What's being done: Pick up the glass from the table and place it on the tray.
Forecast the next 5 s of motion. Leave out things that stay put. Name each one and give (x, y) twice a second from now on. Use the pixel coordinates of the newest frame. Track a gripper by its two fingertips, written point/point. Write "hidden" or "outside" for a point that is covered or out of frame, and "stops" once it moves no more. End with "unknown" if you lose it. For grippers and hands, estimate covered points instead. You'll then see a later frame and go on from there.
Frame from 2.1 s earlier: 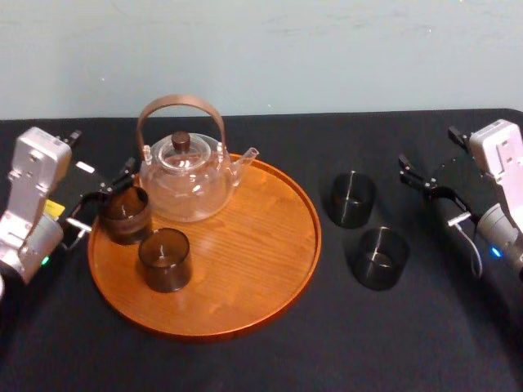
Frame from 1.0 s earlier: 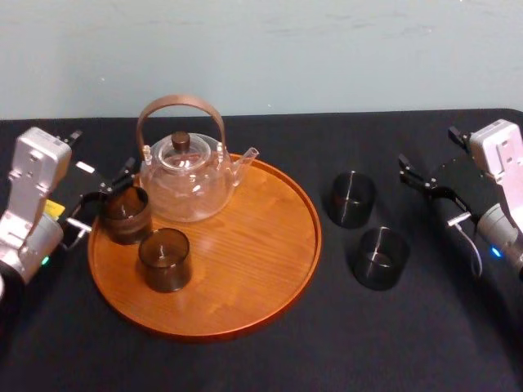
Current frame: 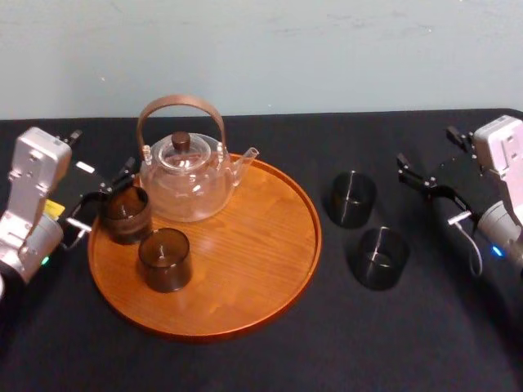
smoky glass cup: (381, 258) (381, 258) (381, 258) (381, 258) (381, 258) (381, 258) (381, 258) (380, 258) (378, 259) (375, 256) (360, 241)
robot's right gripper: (402, 154)/(448, 131) (402, 174)/(445, 151) (406, 216)/(446, 188) (395, 249)/(431, 216) (389, 265)/(422, 231) (383, 278)/(416, 247) (375, 272)/(408, 242) (362, 268)/(394, 237) (360, 267)/(392, 236) (362, 265)/(390, 237) (356, 258)/(384, 229)

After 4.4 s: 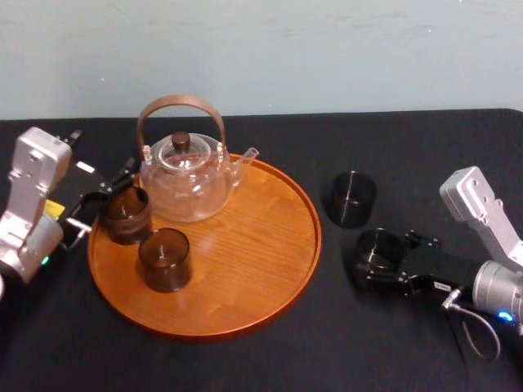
smoky glass cup: (378, 259) (363, 244) (348, 229) (295, 231) (252, 246) (244, 268) (246, 275) (240, 276) stops
robot's right gripper: (361, 265)/(390, 237) (360, 262)/(389, 234) (329, 240)/(354, 206) (276, 237)/(298, 200) (236, 259)/(256, 219) (229, 282)/(248, 242) (231, 289)/(250, 249) (231, 290)/(252, 247) (236, 288)/(257, 245) (280, 283)/(302, 240) (342, 250)/(371, 215)

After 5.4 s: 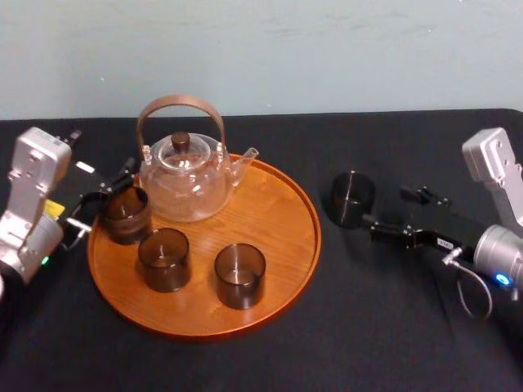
smoky glass cup: (352, 199) (352, 199) (352, 197) (352, 196) (352, 193) (355, 188) (344, 179) (314, 165) (292, 186) (273, 204) (271, 212)
robot's right gripper: (366, 216)/(402, 191) (354, 209)/(390, 187) (346, 201)/(381, 180) (335, 198)/(369, 177) (333, 198)/(367, 177) (334, 197)/(365, 177) (339, 174)/(369, 150) (299, 170)/(326, 140) (267, 193)/(291, 161) (258, 212)/(281, 181) (256, 221)/(279, 190)

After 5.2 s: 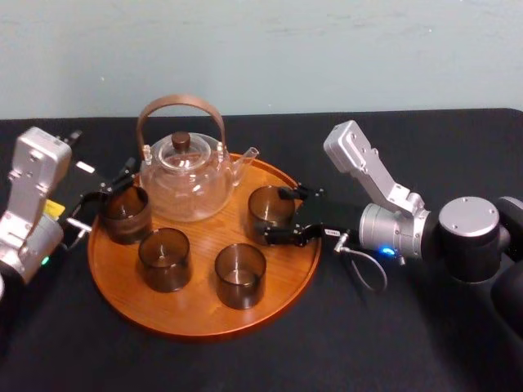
robot's right gripper: (257, 223)/(279, 192) (258, 225)/(281, 195) (257, 226)/(282, 193) (256, 226)/(282, 193) (279, 228)/(304, 194) (332, 208)/(363, 175) (371, 167)/(414, 142) (381, 167)/(424, 148) stops

